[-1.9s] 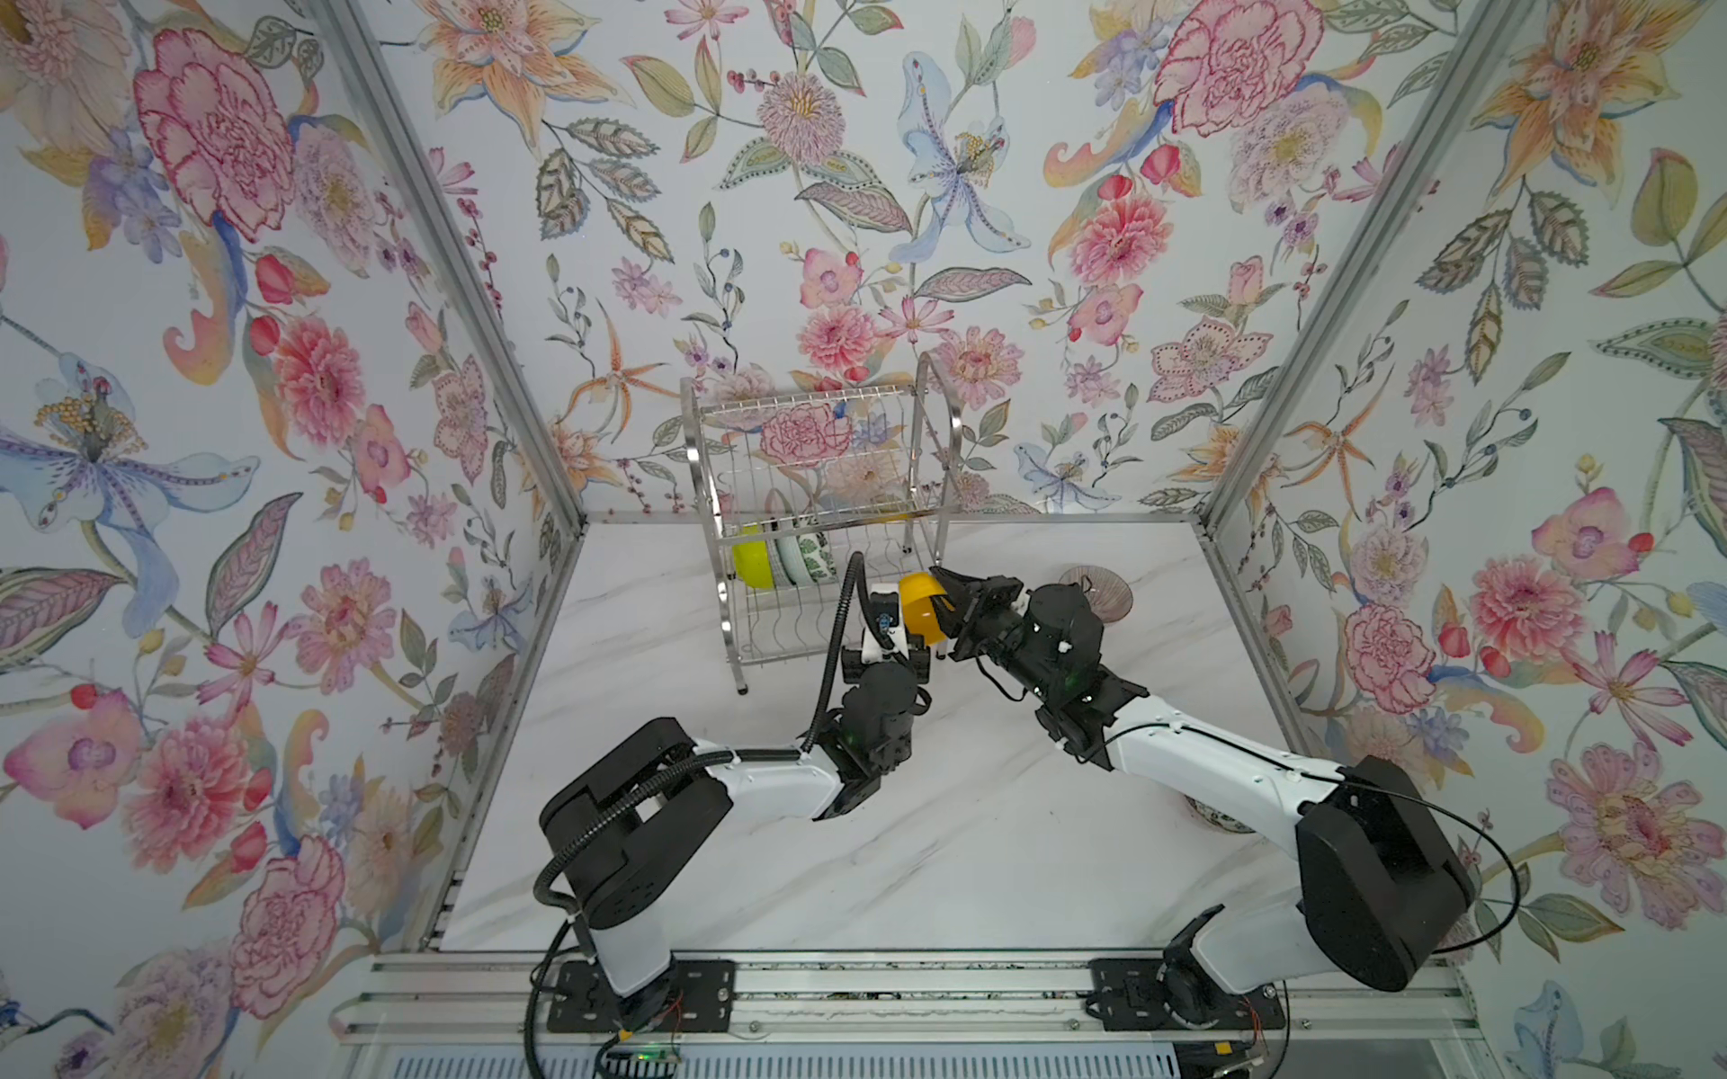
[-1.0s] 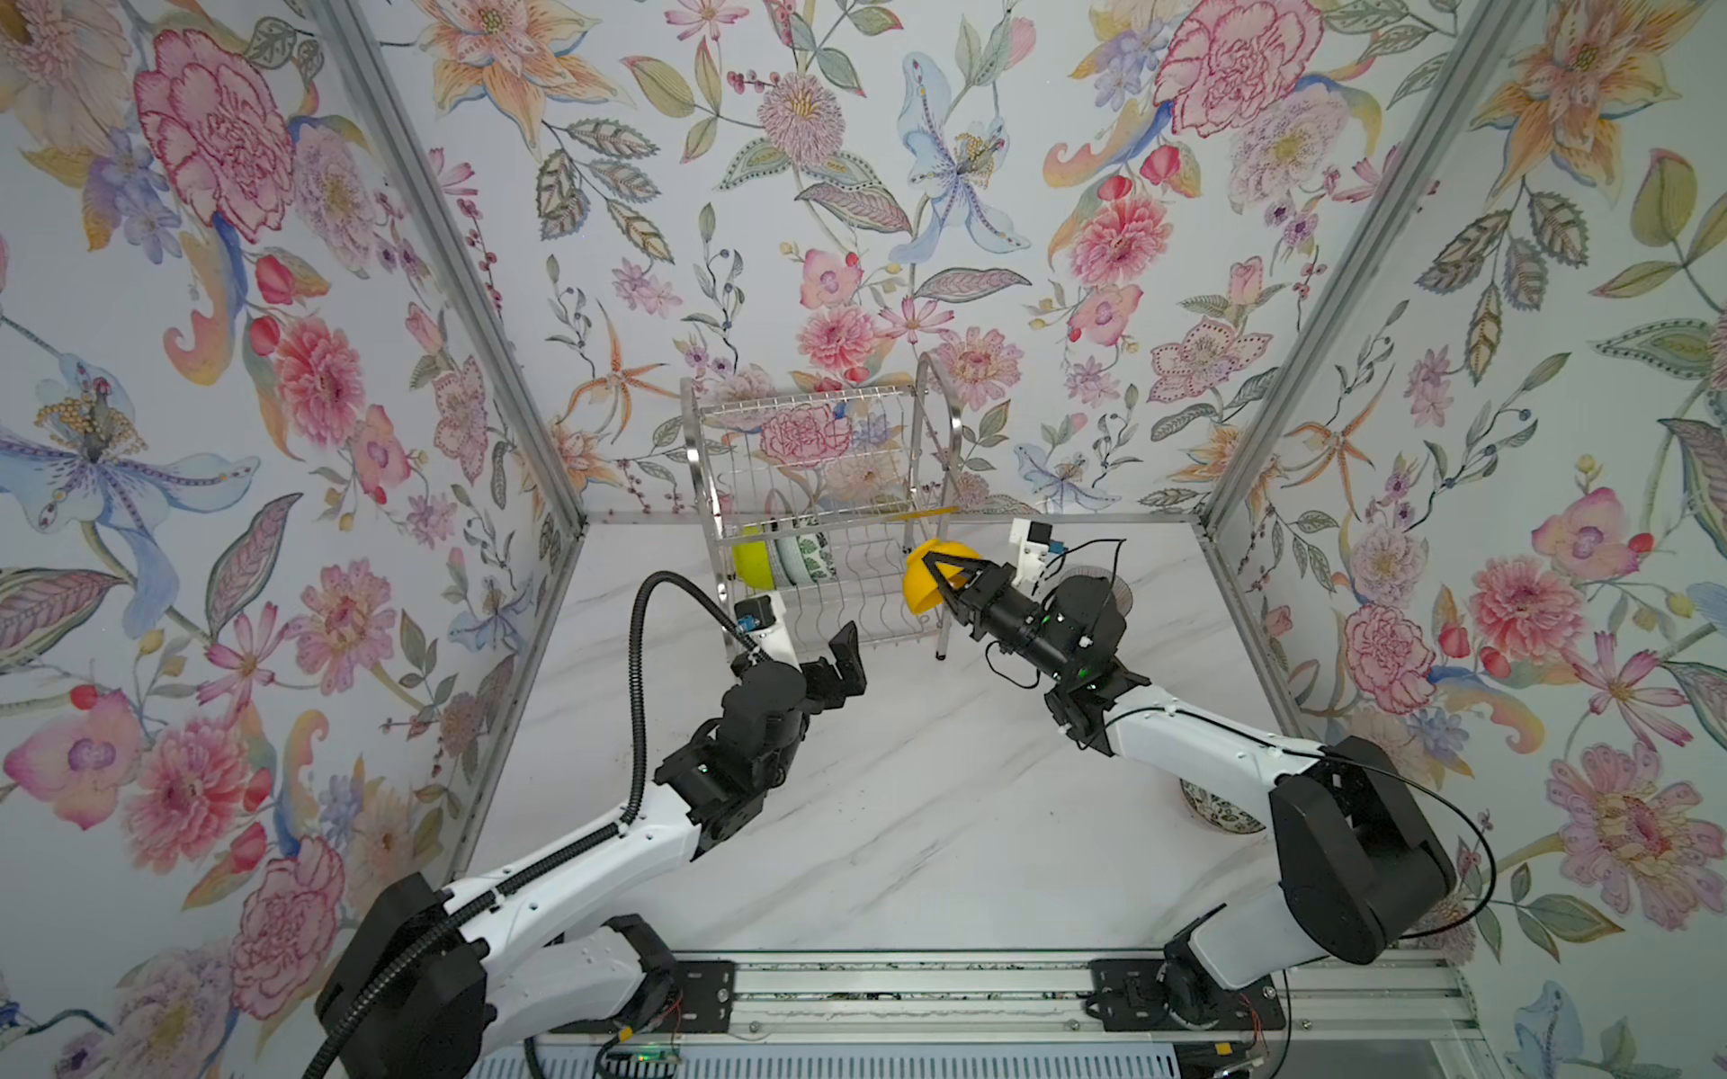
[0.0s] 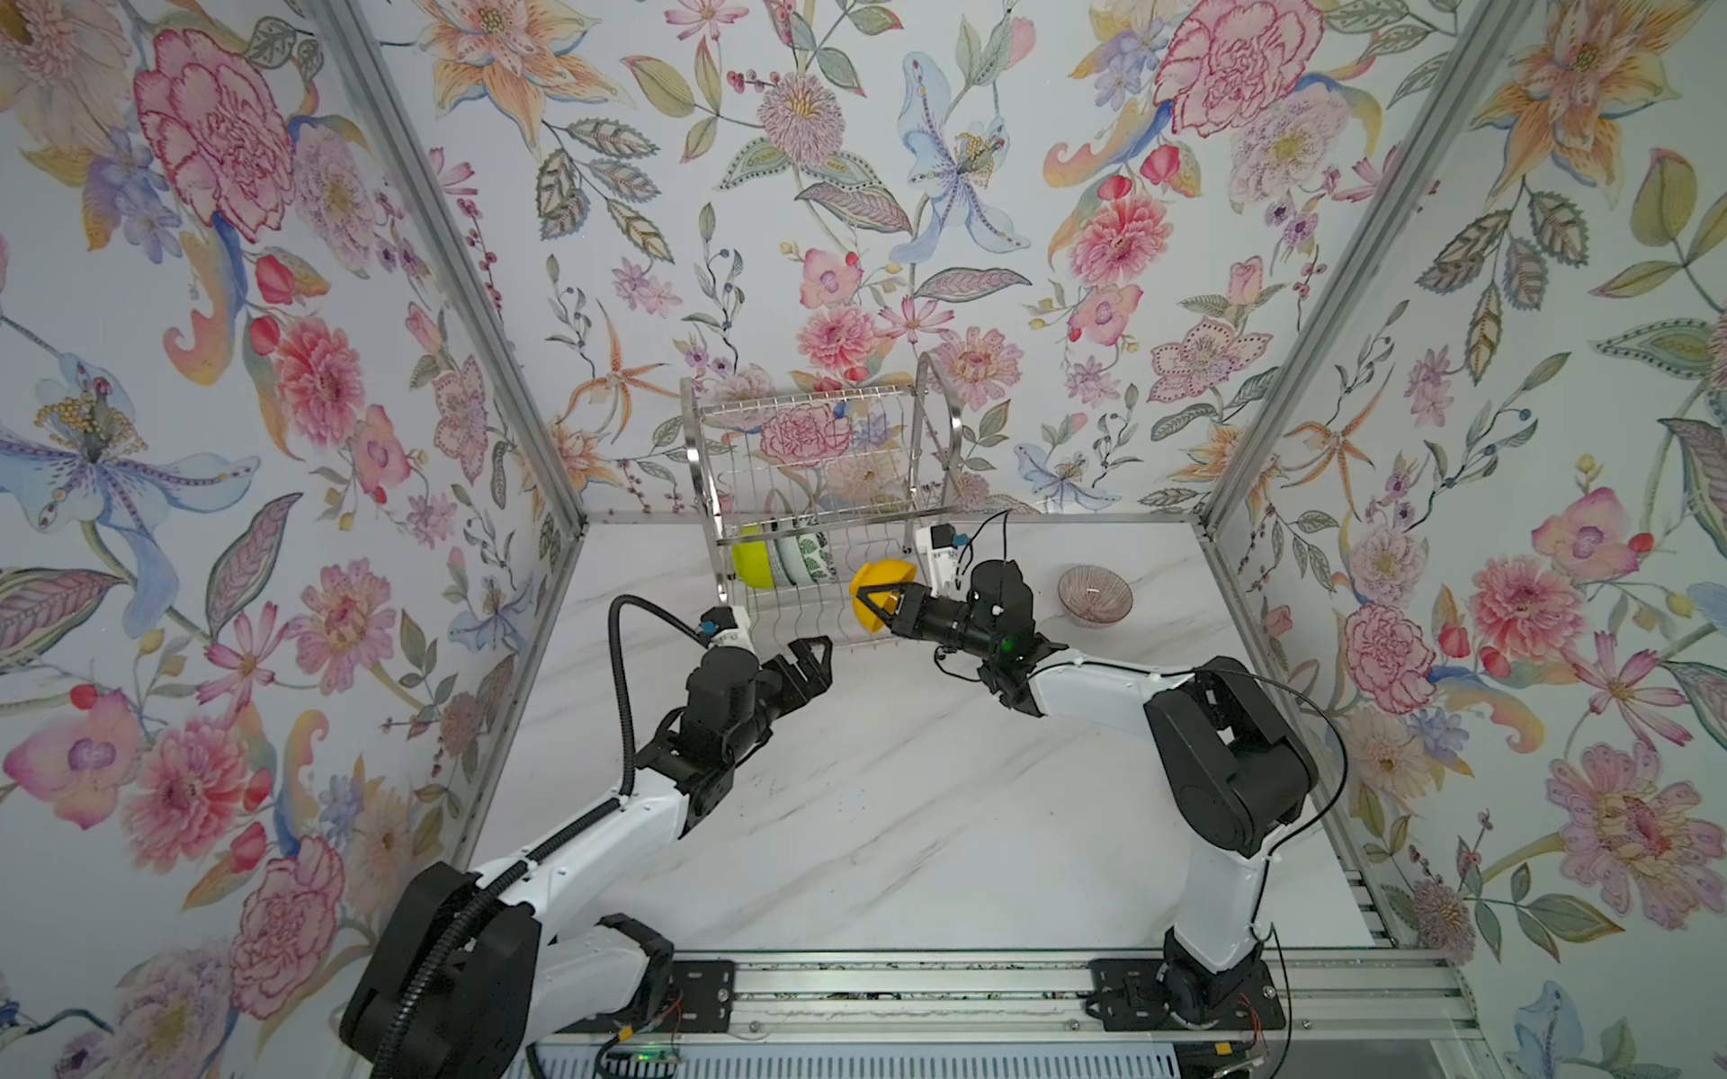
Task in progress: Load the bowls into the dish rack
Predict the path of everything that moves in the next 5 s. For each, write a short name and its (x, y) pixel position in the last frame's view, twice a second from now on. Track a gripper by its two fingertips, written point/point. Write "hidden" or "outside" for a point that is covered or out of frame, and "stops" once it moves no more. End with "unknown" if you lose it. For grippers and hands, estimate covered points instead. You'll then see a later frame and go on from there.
yellow bowl: (885, 593) (837, 593) (791, 605) (768, 612) stops
robot's left gripper: (779, 668)/(828, 641) (735, 675)/(780, 644) (698, 710)/(737, 671) (690, 725)/(726, 685) stops
robot's right gripper: (858, 593)/(860, 593) (809, 600)/(811, 600) (762, 609)/(765, 609) (738, 615)/(740, 615) (735, 615)/(737, 615) (736, 616)/(738, 616) (737, 616)/(740, 616) (738, 623)/(744, 624) (738, 624)/(746, 624) (742, 624)/(752, 624) (750, 622)/(768, 623)

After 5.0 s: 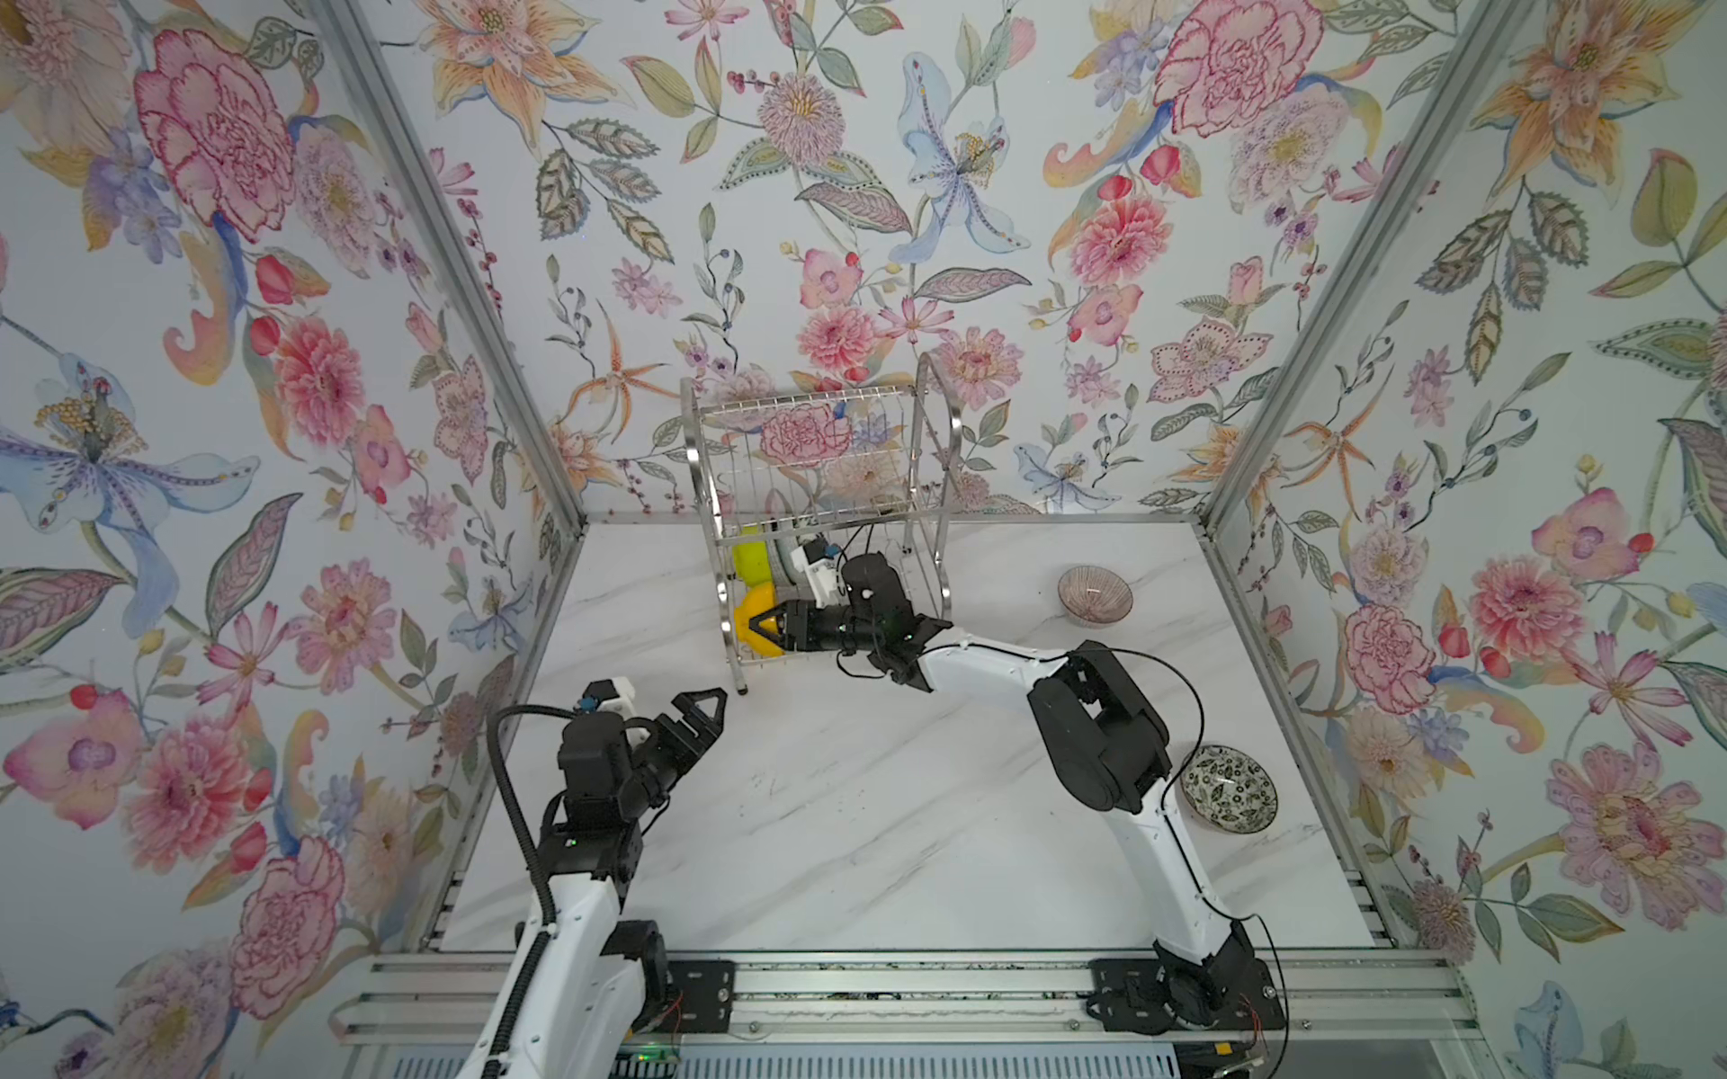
pink bowl with black-and-white patterned interior: (1228, 788) hidden hidden (1228, 788) (1228, 788) (1215, 773) (1096, 735) (996, 707) (971, 704) stops
robot's left gripper: (687, 734)/(722, 694) (687, 740)/(722, 698) (747, 711)/(789, 684) (900, 696)/(953, 692) (951, 689)/(1004, 687) (946, 693)/(1001, 690) (876, 677)/(928, 666) (774, 688)/(822, 663) (779, 703)/(826, 676) (781, 703)/(827, 673) (821, 690)/(871, 664)
robot's right gripper: (750, 622)/(768, 623) (774, 620)/(811, 617) (860, 618)/(917, 617) (1146, 656)/(1208, 703) (1167, 741)/(1204, 777) (1188, 733)/(1189, 734) (1048, 685)/(1050, 686) (948, 702)/(950, 702) (929, 707)/(938, 707) (916, 712)/(939, 710) (982, 638)/(1044, 648)

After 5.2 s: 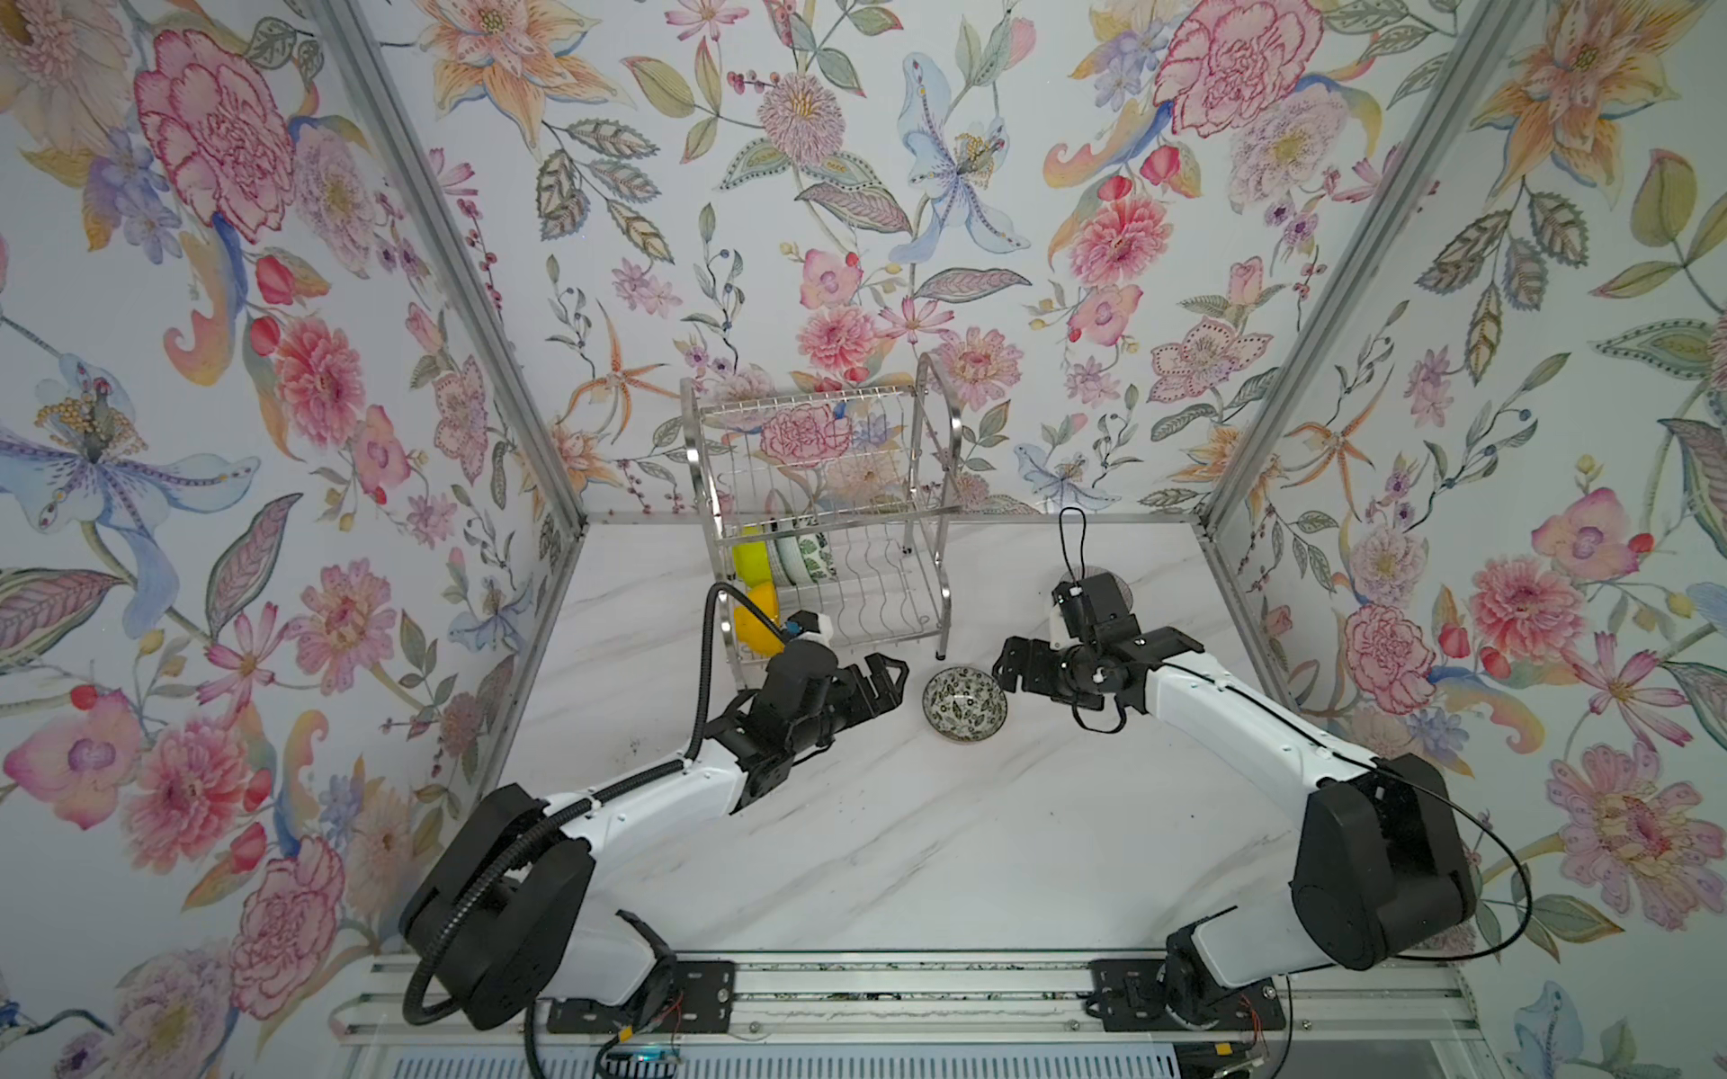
pink bowl with black-and-white patterned interior: (963, 704) (963, 704) (962, 704) (952, 692) (938, 673) (923, 654) (892, 637) stops
robot's left gripper: (854, 691)/(906, 668) (875, 693)/(928, 672) (882, 685)/(935, 664) (904, 685)/(958, 668) (928, 666)/(954, 660) (897, 655)/(910, 652) (868, 643)/(881, 641) (804, 644)/(818, 641) (824, 632)/(839, 631) (847, 638)/(861, 639) (852, 636)/(866, 637)
robot's right gripper: (994, 671)/(1053, 685) (971, 709)/(1007, 716) (982, 711)/(991, 712) (1011, 673)/(1014, 674) (982, 644)/(985, 644) (945, 638)/(956, 638) (914, 624)/(971, 629) (953, 585)/(990, 622) (975, 566)/(973, 628) (929, 576)/(914, 632) (901, 590)/(892, 614)

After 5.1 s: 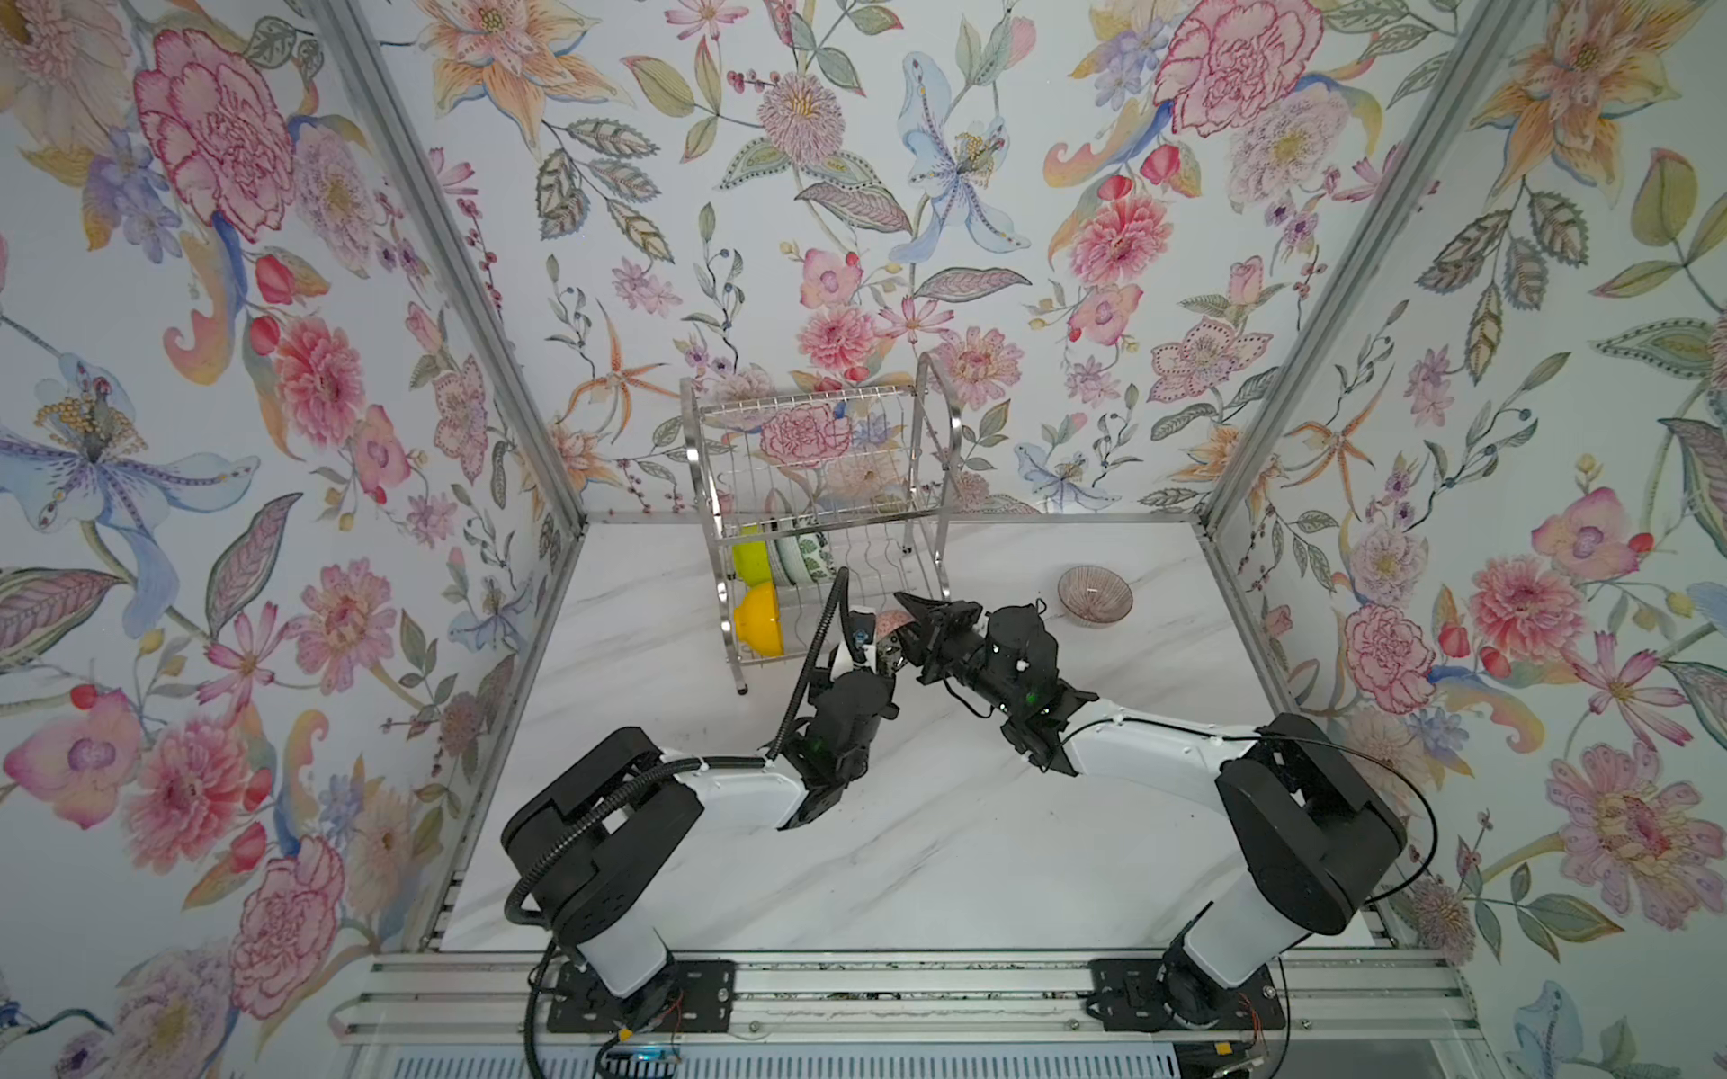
pink bowl with black-and-white patterned interior: (885, 642) (888, 634) (920, 602) (861, 607) (831, 604) (808, 605) stops
robot's left gripper: (852, 636)/(867, 638) (837, 633)/(881, 638) (795, 628)/(866, 626) (758, 671)/(814, 650) (737, 700)/(782, 669) (735, 710)/(770, 677) stops
robot's right gripper: (898, 594)/(891, 613) (897, 598)/(896, 600) (931, 570)/(931, 572) (850, 591)/(850, 593) (818, 590)/(819, 591) (793, 589)/(794, 590) stops

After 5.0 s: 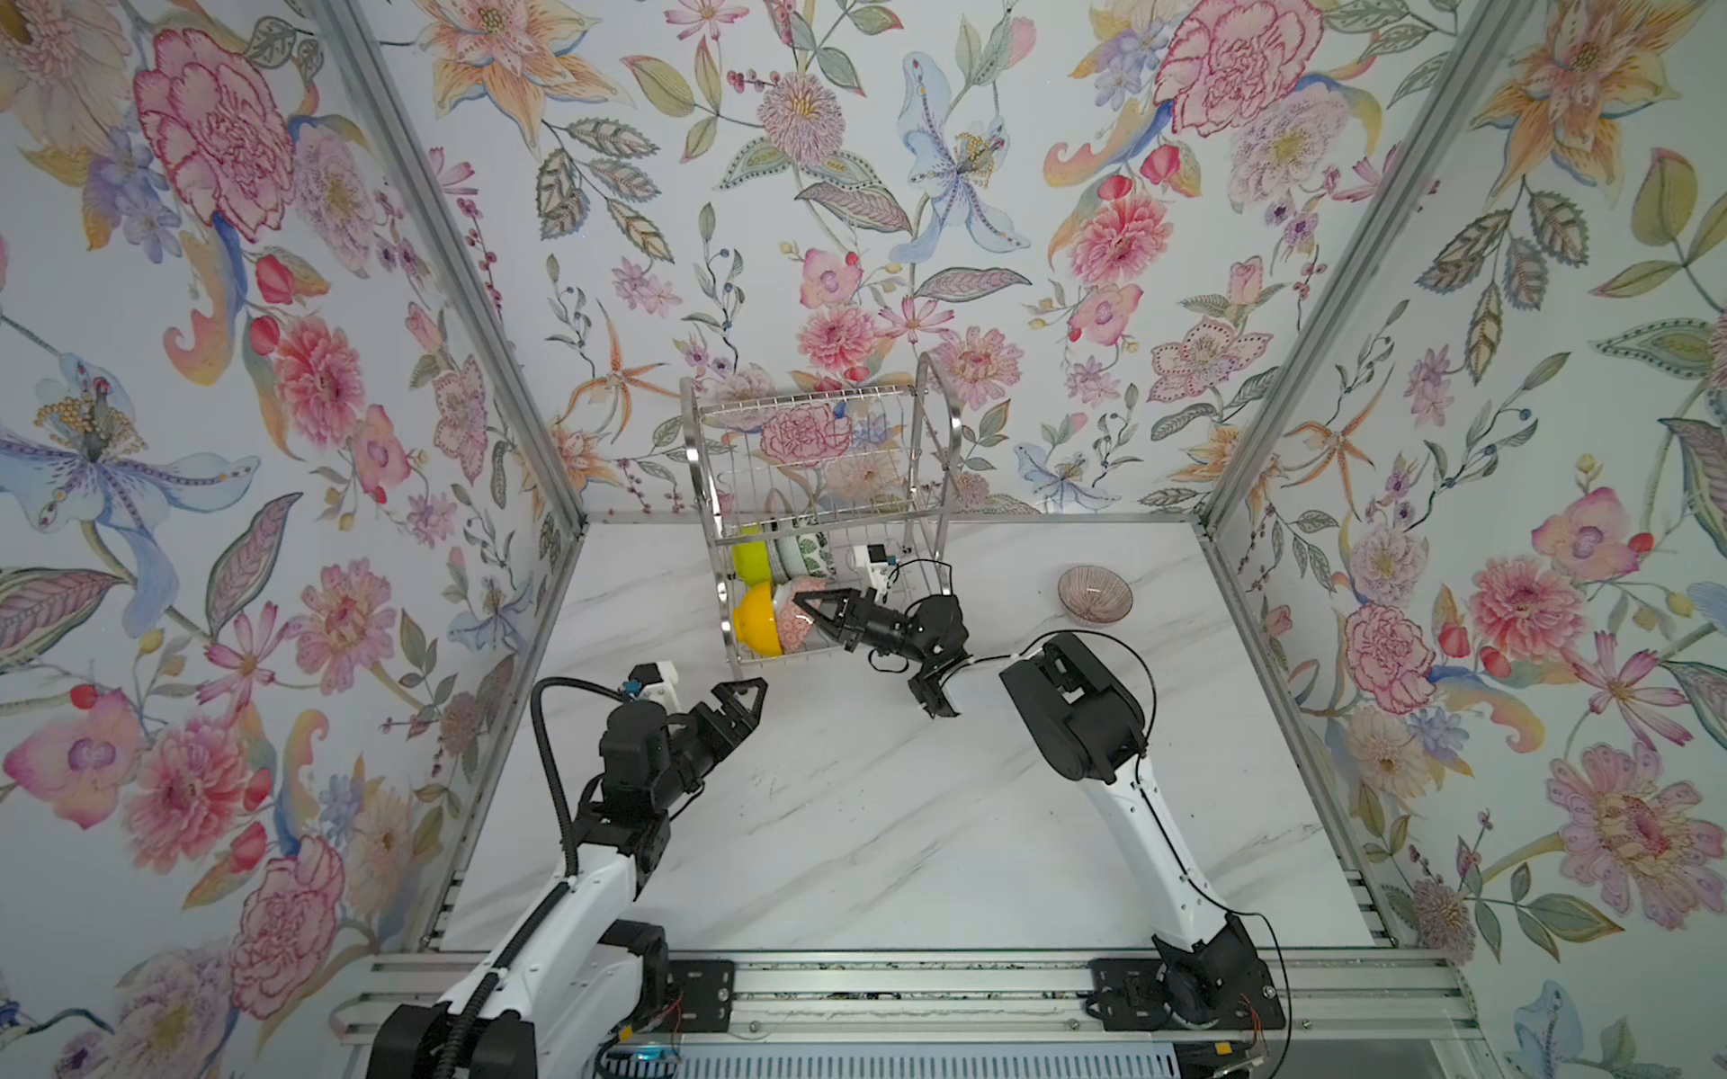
robot's left gripper: (729, 718)/(763, 683) (729, 718)/(763, 683) (727, 716)/(761, 682) (727, 718)/(761, 683) (726, 718)/(760, 683) (726, 718)/(760, 683) (727, 718)/(760, 683) (725, 718)/(759, 683) (724, 718)/(758, 684) (769, 688)/(811, 666) (870, 653)/(928, 652)
robot's right gripper: (794, 600)/(794, 601) (790, 601)/(790, 602) (784, 599)/(784, 602) (784, 601)/(785, 604) (780, 602)/(783, 606) (779, 604)/(785, 609) (783, 606)/(792, 613) (789, 606)/(803, 614) (813, 619)/(837, 625) (877, 633)/(918, 633) (1085, 611)/(1145, 638)

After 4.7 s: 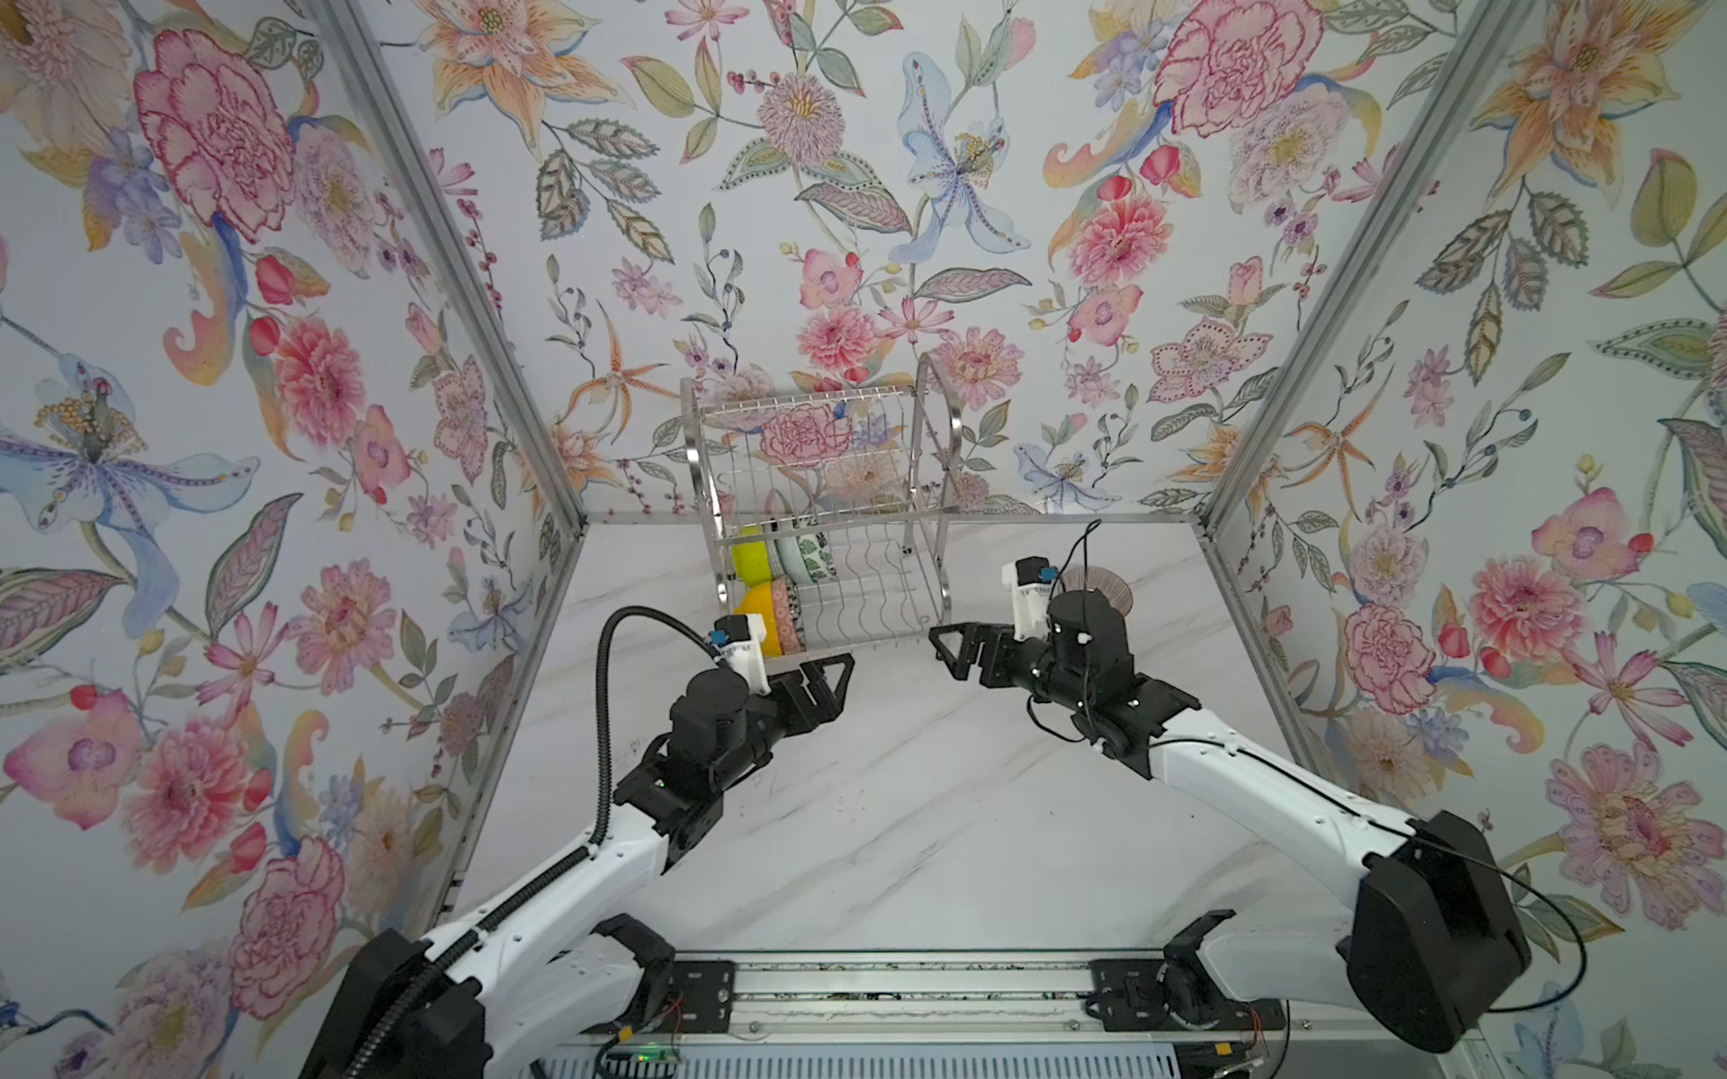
mauve striped bowl: (1093, 593) (1093, 593) (1093, 593) (1093, 593) (1095, 600) (1096, 632) (1053, 659) (1002, 659) (976, 653) (956, 655) (931, 659)
robot's left gripper: (803, 674)/(852, 660) (925, 631)/(986, 638) (992, 631)/(1056, 646) (993, 633)/(1056, 650) (967, 656)/(1030, 672) (931, 683)/(994, 693) (931, 677)/(994, 681) (937, 679)/(983, 679) (940, 674)/(954, 674) (929, 665)/(935, 665) (895, 669)/(900, 667)
robot's right gripper: (933, 632)/(983, 634) (1157, 614)/(1211, 658) (1141, 591)/(1182, 635) (1107, 613)/(1130, 636) (1115, 618)/(1118, 621) (1124, 660)/(1126, 662) (1079, 670)/(1081, 672) (1030, 671)/(1033, 672) (1006, 656)/(1009, 656) (984, 648)/(1001, 649) (952, 632)/(999, 639)

